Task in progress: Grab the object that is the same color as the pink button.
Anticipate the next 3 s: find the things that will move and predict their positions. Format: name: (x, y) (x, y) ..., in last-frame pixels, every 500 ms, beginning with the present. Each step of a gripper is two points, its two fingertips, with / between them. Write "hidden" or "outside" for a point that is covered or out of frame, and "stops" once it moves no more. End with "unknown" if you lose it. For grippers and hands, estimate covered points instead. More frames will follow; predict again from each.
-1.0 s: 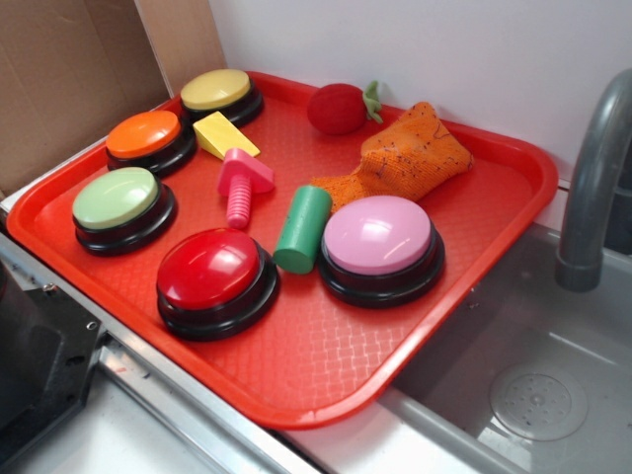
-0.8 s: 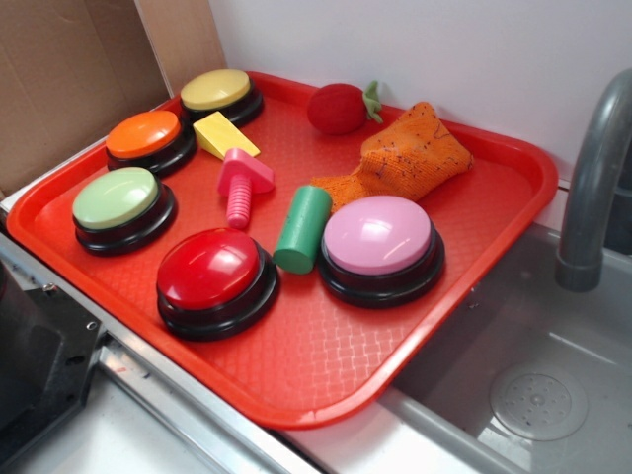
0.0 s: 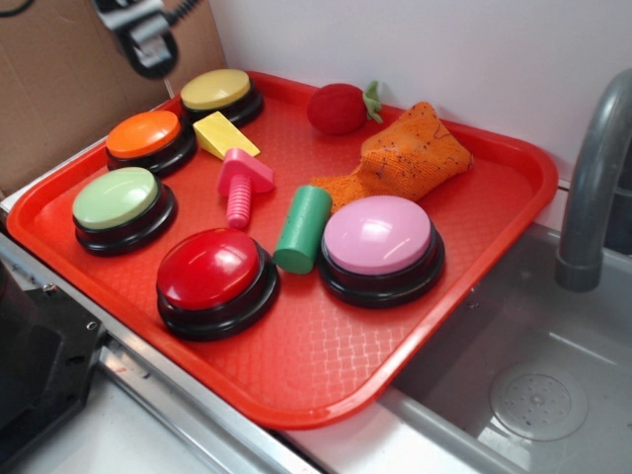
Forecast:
pink toy bolt: (243, 183) (243, 183) (243, 183) (236, 183) (228, 183) (224, 179) (228, 166)
robot's right gripper: (146, 33)/(172, 61) (218, 86)/(237, 121) (243, 131)/(261, 168) (233, 157)/(253, 192) (238, 172)/(254, 198) (250, 171)/(260, 185) (258, 138)/(270, 149)

